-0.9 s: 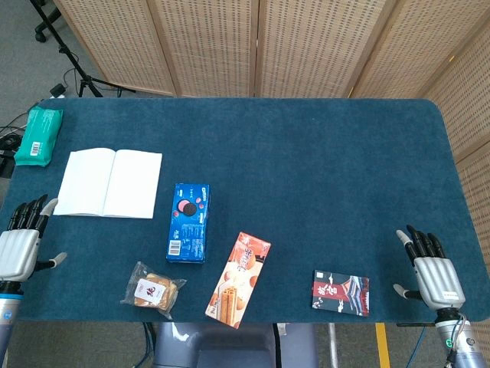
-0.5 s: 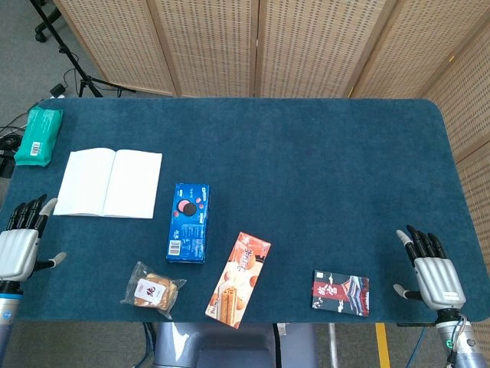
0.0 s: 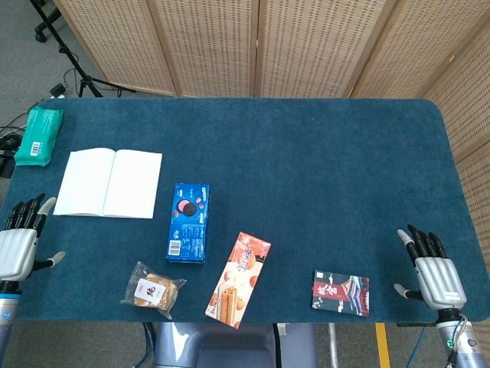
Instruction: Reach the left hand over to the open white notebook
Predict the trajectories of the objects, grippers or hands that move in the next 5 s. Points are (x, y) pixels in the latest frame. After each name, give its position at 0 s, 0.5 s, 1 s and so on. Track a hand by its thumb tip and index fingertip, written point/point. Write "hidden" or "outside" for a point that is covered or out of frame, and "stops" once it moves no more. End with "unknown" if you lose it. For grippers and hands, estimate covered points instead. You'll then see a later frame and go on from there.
left robot hand: (64, 253)/(54, 199) (64, 252)/(54, 198) (64, 252)/(54, 198) (64, 251)/(55, 197) (63, 246)/(57, 191) (58, 232)/(61, 179) (49, 226)/(57, 176) (52, 222)/(62, 173) (57, 220)/(66, 172) (61, 219)/(72, 172) (65, 218)/(77, 172)

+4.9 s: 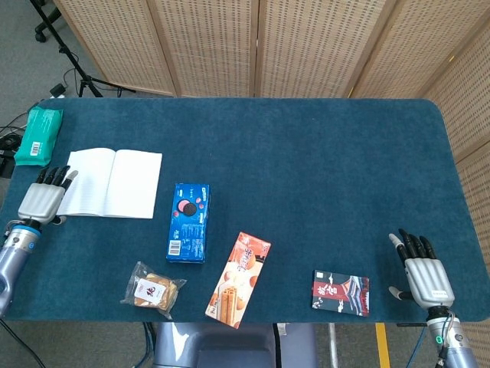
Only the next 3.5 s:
open white notebook: (109, 183) (109, 183) (109, 183) (109, 183) (109, 183) (115, 177) (121, 171) (123, 167)
left robot hand: (65, 218)/(77, 172) (67, 217)/(78, 171) (69, 216)/(80, 171) (70, 216)/(80, 171) (70, 214)/(82, 172) (74, 208)/(87, 169) (80, 201)/(93, 163) (83, 196)/(96, 159)

